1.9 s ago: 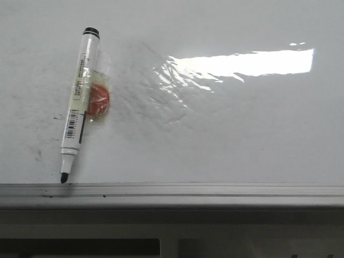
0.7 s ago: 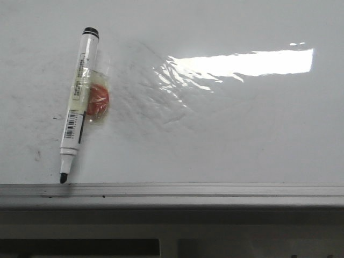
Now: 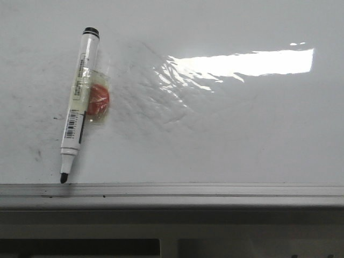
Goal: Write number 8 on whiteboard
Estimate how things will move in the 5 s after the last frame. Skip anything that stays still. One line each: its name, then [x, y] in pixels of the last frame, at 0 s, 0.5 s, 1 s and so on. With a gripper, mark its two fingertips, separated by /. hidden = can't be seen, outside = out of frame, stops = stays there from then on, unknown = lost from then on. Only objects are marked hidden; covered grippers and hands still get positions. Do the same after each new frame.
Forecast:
white marker with taped red magnet: [80, 103] [80, 103] [80, 103] [80, 102] [81, 102] [89, 101] [105, 94] [128, 85] [153, 80] [159, 80] [160, 19]
left gripper: outside outside outside outside [89, 109]/[56, 98] [93, 118]/[69, 108] [106, 117]/[89, 106] [126, 109]/[111, 93] [147, 102]/[134, 79] [141, 99]/[126, 69] outside
right gripper: outside outside outside outside outside outside outside outside [147, 46]/[167, 47] [154, 49]/[172, 50] outside

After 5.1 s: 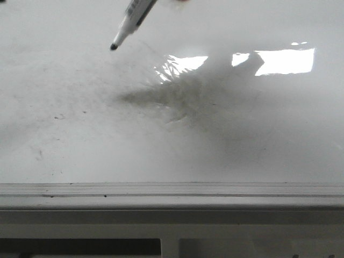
white marker with taped red magnet: [160, 0] [175, 0] [175, 41] [183, 0] [156, 5] [133, 27] [109, 48] [85, 69] [61, 89] [66, 89] [65, 90]
left gripper: outside outside outside outside outside outside [111, 87]/[91, 71] [90, 99]/[71, 91] [69, 111]/[51, 110] [78, 102]/[56, 104] outside
right gripper: outside outside [170, 12]/[195, 12] outside outside outside [123, 4]/[141, 3] [141, 10]/[121, 2] [160, 16]/[102, 1] [156, 13]/[112, 2] outside

